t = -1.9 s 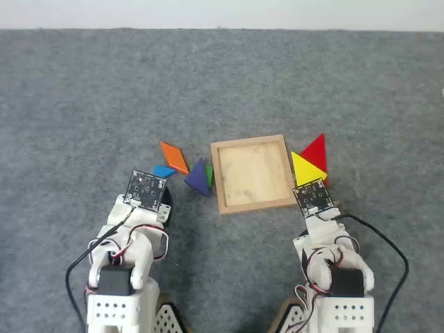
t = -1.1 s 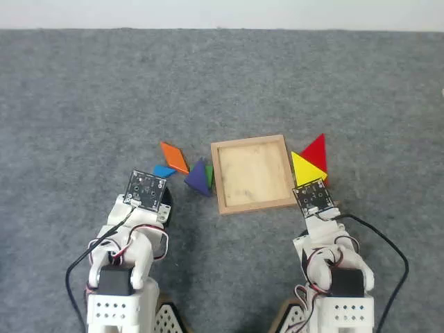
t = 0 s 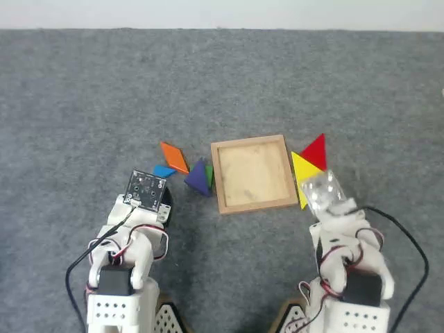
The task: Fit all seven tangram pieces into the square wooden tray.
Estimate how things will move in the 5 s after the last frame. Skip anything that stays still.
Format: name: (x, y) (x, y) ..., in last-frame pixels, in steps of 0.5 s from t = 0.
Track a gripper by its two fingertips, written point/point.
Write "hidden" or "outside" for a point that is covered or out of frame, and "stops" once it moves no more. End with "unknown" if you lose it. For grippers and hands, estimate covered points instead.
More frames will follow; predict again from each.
large yellow triangle: (307, 178) (307, 178) hidden hidden (333, 149) hidden hidden (337, 151) (342, 154) stops
large red triangle: (316, 157) (316, 157) hidden hidden (318, 150) (318, 144) (318, 145) stops
right gripper: (321, 207)/(327, 204) (311, 161)/(320, 157) (303, 169)/(313, 166) (309, 165)/(319, 162) (326, 157)/(336, 155) (327, 154)/(339, 152) (326, 152)/(343, 152) (326, 150)/(347, 152) (333, 155)/(354, 158) (334, 157)/(356, 160) (331, 148)/(354, 151)

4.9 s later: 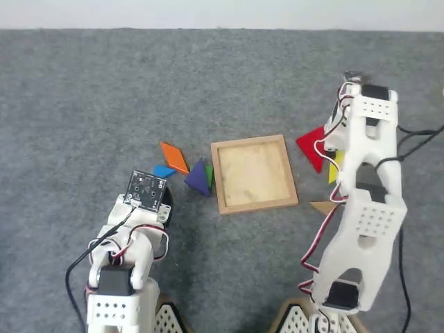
large yellow triangle: (343, 155) (341, 155) (341, 155) (341, 155) (341, 155) (343, 155) (343, 155) (344, 154) (338, 151) (295, 159) (252, 167)
right gripper: (332, 148)/(354, 151) (328, 148)/(352, 151) (327, 148)/(352, 151) (329, 149)/(351, 149) (330, 147)/(351, 146) (332, 150)/(352, 149) (332, 150)/(352, 149) (334, 148)/(354, 148) (327, 148)/(348, 146) (283, 160)/(304, 155) (239, 171)/(260, 165)

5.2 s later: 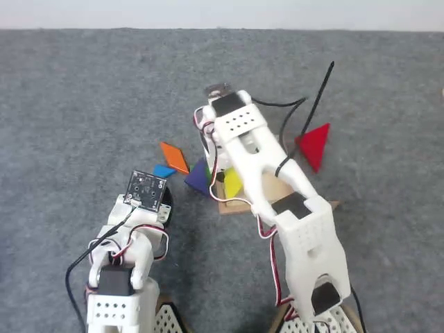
large yellow triangle: (234, 170) (233, 180) (232, 178) (232, 178) (234, 178) (234, 178) (234, 178) (234, 177) (230, 173) stops
right gripper: (221, 176)/(242, 169) (220, 185)/(241, 177) (219, 182)/(239, 174) (219, 181)/(240, 173) (218, 176)/(243, 168) (241, 159)/(260, 153) (243, 180)/(258, 175) (240, 191)/(252, 185) (246, 176)/(259, 171) (303, 153)/(320, 151) (301, 148)/(322, 147)

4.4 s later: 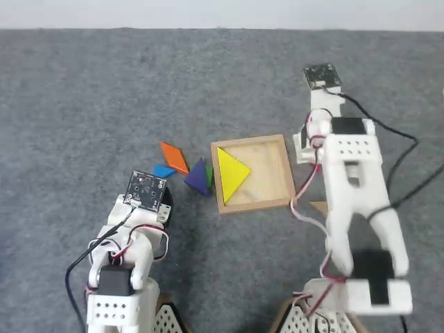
large red triangle: (314, 145) (314, 145) (314, 144) (314, 144) (315, 141) (302, 139) (259, 142) (250, 151) stops
right gripper: (304, 154)/(319, 152) (302, 149)/(321, 148) (299, 144)/(324, 144) (297, 139)/(326, 140) (299, 139)/(325, 139) (287, 141)/(310, 134) (254, 153)/(262, 132) (248, 164)/(252, 141) (250, 164)/(253, 141) stops

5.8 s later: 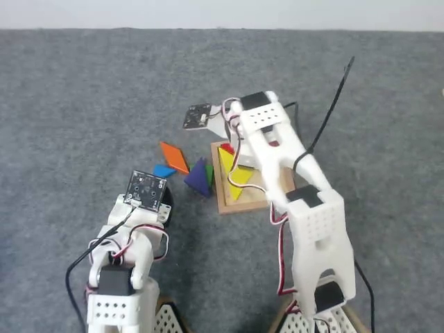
left gripper: (146, 210)/(151, 212) (146, 210)/(151, 212) (146, 210)/(151, 212) (146, 210)/(151, 212) (146, 210)/(151, 212) (146, 210)/(151, 212) (146, 210)/(151, 212) (135, 189)/(148, 193) (129, 164)/(149, 170) (153, 148)/(174, 153) (178, 150)/(199, 152)
right gripper: (248, 166)/(255, 140) (246, 166)/(254, 140) (230, 173)/(239, 148) (253, 165)/(266, 145) (297, 183)/(314, 170) (325, 206)/(343, 198) (320, 209)/(339, 204) (321, 214)/(339, 212) (322, 222)/(340, 220) stops

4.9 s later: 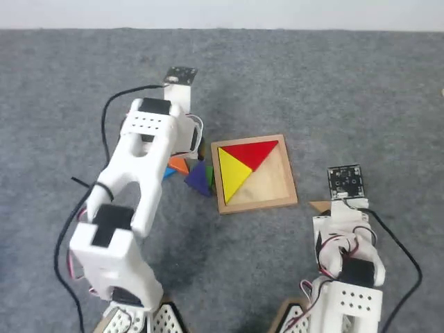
orange parallelogram: (175, 159) (166, 156) (158, 153) (153, 152) (146, 148) (142, 145) (157, 149) (182, 155) (186, 156) (181, 156) (173, 149)
small blue triangle: (161, 173) (160, 176) (160, 179) (160, 180) (160, 180) (160, 180) (164, 182) (171, 184) stops
medium purple triangle: (198, 178) (198, 178) (198, 178) (198, 178) (198, 178) (198, 178) (200, 182) (202, 187) stops
left gripper: (180, 150)/(201, 153) (171, 148)/(191, 151) (161, 146)/(182, 150) (150, 149)/(171, 152) (131, 143)/(152, 146) (127, 136)/(147, 139) (148, 138)/(168, 143) (177, 143)/(197, 150) (188, 152)/(207, 161) (177, 151)/(196, 159) (164, 143)/(182, 151)

